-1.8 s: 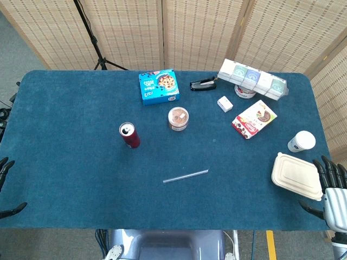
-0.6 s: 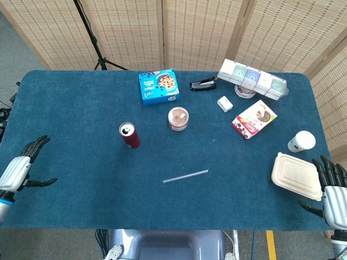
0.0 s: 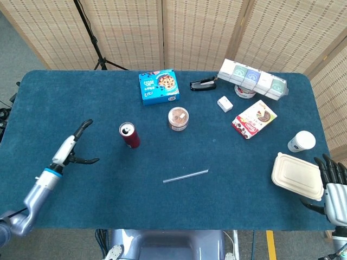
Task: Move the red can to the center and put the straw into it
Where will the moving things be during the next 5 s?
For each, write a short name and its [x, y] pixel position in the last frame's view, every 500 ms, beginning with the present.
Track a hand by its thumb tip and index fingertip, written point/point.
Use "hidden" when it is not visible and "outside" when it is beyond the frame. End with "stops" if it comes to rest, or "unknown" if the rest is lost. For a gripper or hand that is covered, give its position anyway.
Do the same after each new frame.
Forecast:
red can: [130, 135] [130, 135] [130, 135] [130, 135] [129, 135] [129, 136] [151, 137] [179, 141] [196, 148] [198, 151] [197, 152]
left robot hand: [99, 159]/[93, 121] [125, 154]/[119, 118] [131, 150]/[126, 115] [136, 144]/[132, 113] [134, 141]/[135, 123] [134, 140]/[136, 127] [155, 143]/[158, 128] [183, 148]/[187, 131] [201, 154]/[204, 137] [203, 156]/[204, 140] [201, 158]/[205, 139]
right robot hand: [301, 199]/[315, 158] [304, 198]/[320, 157] [306, 197]/[323, 156] [307, 195]/[325, 155] [307, 195]/[326, 155] [307, 195]/[325, 155] [309, 194]/[328, 155] [312, 192]/[333, 153] [316, 191]/[338, 152] [317, 190]/[340, 151] [318, 190]/[341, 151]

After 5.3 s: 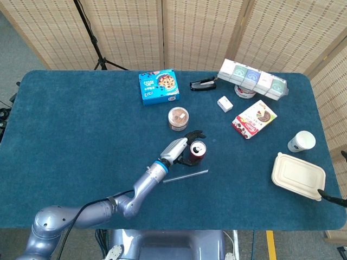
left robot hand: [201, 159]/[206, 136] [197, 158]/[200, 130] [190, 156]/[193, 126] [177, 154]/[181, 121] [132, 147]/[133, 112] [70, 152]/[65, 116] [33, 164]/[22, 129] [28, 166]/[16, 130] [29, 166]/[18, 130] [33, 167]/[23, 131] [35, 168]/[26, 132]
right robot hand: [318, 190]/[342, 151] [318, 190]/[342, 152] [316, 191]/[339, 152] [312, 192]/[333, 153] [307, 196]/[324, 155] [294, 200]/[299, 158] [268, 202]/[259, 165] [238, 206]/[221, 174] [215, 208]/[195, 180] [198, 204]/[181, 180] [196, 196]/[181, 175]

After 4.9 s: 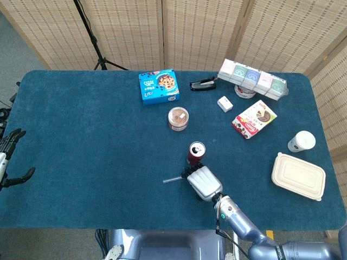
left robot hand: [34, 168]/[25, 132] [36, 170]/[30, 133] [38, 171]/[32, 134] [39, 171]/[34, 135] [40, 172]/[35, 135] [41, 172]/[37, 136] stops
right robot hand: [196, 197]/[182, 175] [193, 193]/[180, 174] [191, 190]/[180, 172] [190, 187]/[181, 169] [188, 185]/[180, 168] [186, 183]/[178, 168] [183, 182]/[176, 169] [181, 182]/[174, 170] [179, 181]/[173, 171] [179, 182]/[172, 173] [177, 184]/[171, 176]

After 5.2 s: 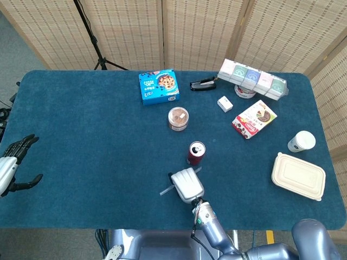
clear plastic straw: [181, 181] [186, 181] [190, 183] [199, 182] [208, 175] [216, 165] [215, 148] [213, 143] [204, 143] [194, 142] [189, 143]
left robot hand: [42, 174]/[38, 138] [44, 175]/[41, 139] [45, 175]/[42, 138] [44, 174]/[41, 138] [43, 173]/[39, 136] [42, 172]/[36, 134] [33, 166]/[24, 130] [35, 163]/[26, 127] [29, 161]/[20, 123] [23, 162]/[14, 123] [22, 161]/[13, 122]
right robot hand: [176, 185]/[170, 177] [182, 185]/[179, 179] [186, 187]/[184, 180] [194, 186]/[193, 180] [204, 178]/[204, 171] [213, 166]/[214, 158] [215, 149]/[216, 141] [212, 145]/[215, 134] [203, 144]/[204, 135] [193, 142]/[195, 134] [188, 143]/[190, 135]

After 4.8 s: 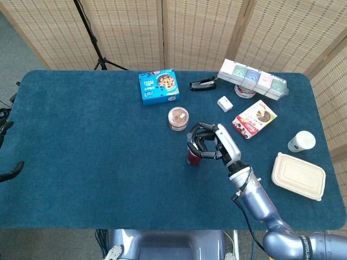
clear plastic straw: [190, 143] [188, 142] [190, 141] [192, 140] [193, 140] [194, 139] [195, 139] [196, 140] [197, 140] [198, 142] [198, 144]
left robot hand: [23, 161]/[13, 122] [22, 161]/[12, 122] [21, 161]/[11, 121] [22, 161]/[11, 121] [21, 161]/[11, 121] [21, 161]/[11, 121] [23, 161]/[13, 122] [24, 161]/[15, 122] [25, 161]/[16, 122] [26, 162]/[18, 123] [28, 162]/[21, 124]
right robot hand: [188, 143]/[190, 135] [187, 143]/[190, 134] [189, 141]/[191, 133] [191, 140]/[194, 133] [192, 140]/[195, 133] [193, 140]/[196, 132] [194, 140]/[197, 132] [194, 140]/[197, 133] [195, 141]/[199, 134] [196, 142]/[200, 135] [198, 144]/[200, 137]

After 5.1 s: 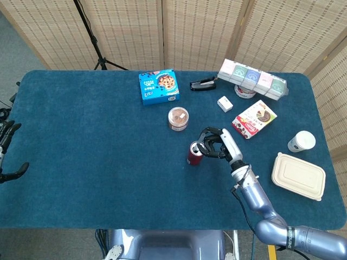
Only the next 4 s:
clear plastic straw: [198, 144] [198, 147] [198, 148] [198, 150] [198, 151] stops
left robot hand: [28, 162]/[21, 124] [29, 163]/[22, 125] [30, 163]/[24, 125] [31, 163]/[25, 125] [31, 164]/[26, 126] [31, 164]/[26, 126] [30, 165]/[24, 126] [27, 171]/[18, 132] [28, 187]/[15, 144]
right robot hand: [198, 145]/[200, 138] [197, 148]/[199, 141] [197, 150]/[199, 143] [197, 152]/[198, 144] [197, 152]/[198, 144] [200, 152]/[197, 143] [208, 149]/[206, 138] [240, 149]/[238, 127] [274, 170]/[280, 131]

